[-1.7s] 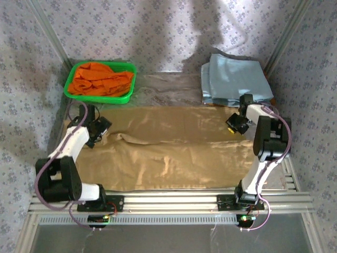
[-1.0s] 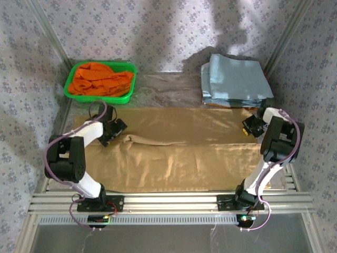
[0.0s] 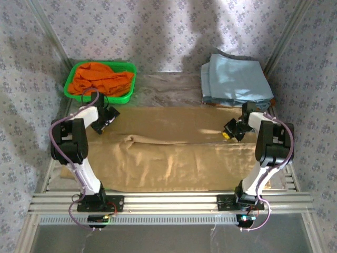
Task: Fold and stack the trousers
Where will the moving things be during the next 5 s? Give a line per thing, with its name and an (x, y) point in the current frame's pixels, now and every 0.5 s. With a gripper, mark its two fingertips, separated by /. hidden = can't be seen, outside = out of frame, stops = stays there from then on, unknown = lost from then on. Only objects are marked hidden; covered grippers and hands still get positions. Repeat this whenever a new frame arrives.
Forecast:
robot's left gripper: (104, 130)/(115, 117) (104, 126)/(116, 113) (93, 140)/(106, 126) (93, 164)/(105, 150) (90, 161)/(102, 147) (79, 155)/(90, 138) (72, 174)/(76, 156) (78, 177)/(81, 164) (80, 170)/(80, 169) (80, 163)/(80, 162) (81, 161)/(81, 161)
robot's right gripper: (224, 135)/(225, 135) (224, 134)/(225, 134) (224, 138)/(224, 138) (220, 156)/(220, 156) (222, 149)/(223, 149) (219, 145)/(220, 146) (214, 146)/(216, 148) (214, 146)/(216, 148) (218, 149)/(222, 153) (217, 168)/(220, 171) (210, 177)/(214, 183)

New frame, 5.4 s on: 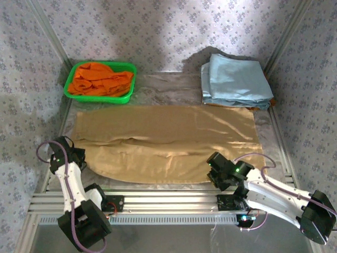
tan trousers: (169, 144) (172, 142) (173, 139) (173, 136) (167, 134) (163, 132) (162, 132) (162, 132) (161, 131) (160, 130) (163, 129)
robot's left gripper: (80, 159)/(80, 158) (76, 154)/(76, 153) (69, 148)/(70, 147) (70, 135)/(70, 134) (76, 120)/(76, 119) (71, 109)/(71, 109) (78, 107)/(78, 107) (77, 108)/(78, 108) (76, 108)/(76, 108) (74, 107)/(74, 107) (73, 104)/(73, 104)
robot's right gripper: (211, 177)/(214, 182) (217, 177)/(217, 178) (221, 169)/(222, 169) (222, 141)/(223, 141) (220, 117)/(220, 117) (222, 114)/(223, 114) (202, 143)/(208, 144) (198, 158)/(205, 158) (212, 155)/(212, 155) (244, 123)/(245, 123) (258, 115)/(258, 115)

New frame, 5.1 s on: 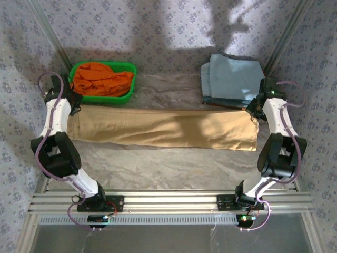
tan trousers: (164, 128) (164, 126) (164, 125) (163, 124) (163, 126) (161, 133) (162, 136) (162, 138) (161, 139) (161, 139) (159, 141)
robot's left gripper: (74, 105)/(74, 104) (80, 104)/(81, 103) (82, 109)/(85, 105) (77, 111)/(86, 98) (101, 132)/(102, 132) (102, 151)/(102, 151) (104, 134)/(104, 134) (119, 126)/(119, 126) (111, 128)/(112, 128) (121, 131)/(124, 129) (121, 148)/(123, 147)
robot's right gripper: (256, 114)/(256, 115) (251, 112)/(251, 112) (247, 109)/(250, 111) (237, 106)/(243, 108) (191, 132)/(192, 132) (204, 145)/(205, 145) (187, 123)/(188, 124) (178, 118)/(178, 118) (183, 115)/(184, 115) (169, 131)/(169, 131) (179, 149)/(179, 149)

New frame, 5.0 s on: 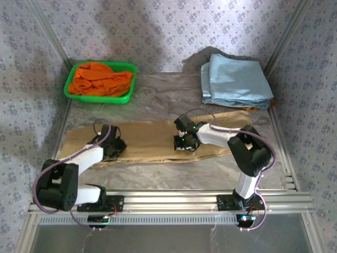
tan trousers: (159, 141) (159, 141) (160, 139) (162, 136) (162, 134) (162, 134) (162, 134) (159, 134) (157, 134) (152, 134) (143, 134)
robot's left gripper: (121, 148)/(123, 147) (118, 151)/(121, 149) (120, 148)/(122, 146) (122, 136)/(123, 135) (117, 140)/(120, 137) (114, 143)/(121, 136) (113, 146)/(120, 139) (113, 146)/(119, 140) (113, 146)/(119, 140) (113, 143)/(118, 139) (110, 142)/(115, 137)
robot's right gripper: (178, 148)/(179, 148) (186, 146)/(187, 147) (214, 130)/(215, 130) (229, 137)/(229, 138) (241, 132)/(248, 139) (252, 143)/(260, 155) (252, 146)/(258, 154) (251, 146)/(254, 151) (246, 142)/(247, 142) (244, 129)/(245, 130) (215, 118)/(215, 118)

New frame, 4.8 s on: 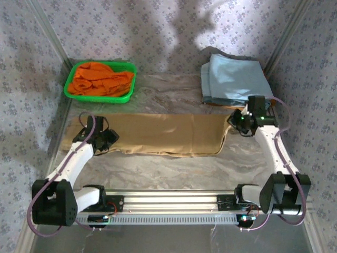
tan trousers: (146, 134) (139, 134) (136, 134) (132, 134) (130, 134) stops
robot's left gripper: (111, 142)/(116, 137) (110, 142)/(115, 137) (110, 142)/(115, 137) (109, 142)/(114, 137) (109, 143)/(116, 136) (129, 122)/(138, 118) (143, 118)/(150, 118) (143, 118)/(143, 118) (135, 121)/(143, 120) (139, 120)/(139, 120) (132, 115)/(133, 115)
robot's right gripper: (229, 121)/(230, 121) (191, 114)/(192, 114) (165, 117)/(166, 117) (145, 127)/(146, 127) (133, 137)/(144, 137) (180, 132)/(191, 134) (189, 139)/(199, 142) (188, 139)/(198, 142) (188, 140)/(198, 143) (188, 142)/(197, 144) (187, 144)/(197, 146)

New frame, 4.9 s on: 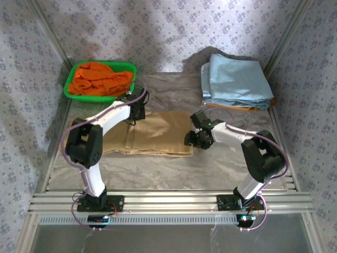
tan trousers: (128, 134) (126, 133) (127, 133) (127, 133) (127, 134) (127, 134) (127, 134) (127, 134) (129, 136) (145, 136) (160, 136)
robot's left gripper: (135, 116)/(135, 116) (127, 118)/(127, 118) (124, 124)/(134, 123) (130, 149)/(133, 149) (129, 152)/(130, 151) (125, 149)/(133, 148) (126, 149)/(134, 148) (123, 150)/(133, 148) (115, 148)/(129, 143) stops
robot's right gripper: (187, 144)/(197, 146) (186, 144)/(196, 146) (186, 143)/(196, 145) (187, 146)/(197, 148) (191, 143)/(202, 146) (183, 128)/(191, 130) (184, 124)/(190, 126) (185, 132)/(193, 133) (189, 140)/(189, 140) (221, 137)/(222, 138) (218, 140)/(226, 144)

